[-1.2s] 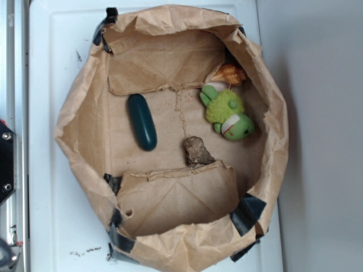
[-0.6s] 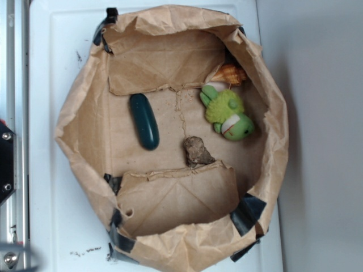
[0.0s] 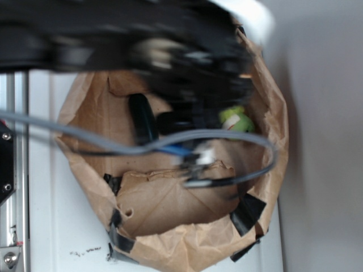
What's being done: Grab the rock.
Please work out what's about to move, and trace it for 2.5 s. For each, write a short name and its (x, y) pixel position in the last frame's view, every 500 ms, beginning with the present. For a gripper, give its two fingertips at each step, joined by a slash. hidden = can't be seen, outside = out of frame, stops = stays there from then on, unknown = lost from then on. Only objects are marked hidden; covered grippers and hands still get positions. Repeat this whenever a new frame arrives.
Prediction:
black robot gripper: (196, 76)/(187, 135) (216, 101)/(207, 157) (183, 116)/(180, 174) (178, 121)/(175, 178) (184, 126)/(180, 178) (176, 133)/(172, 169)

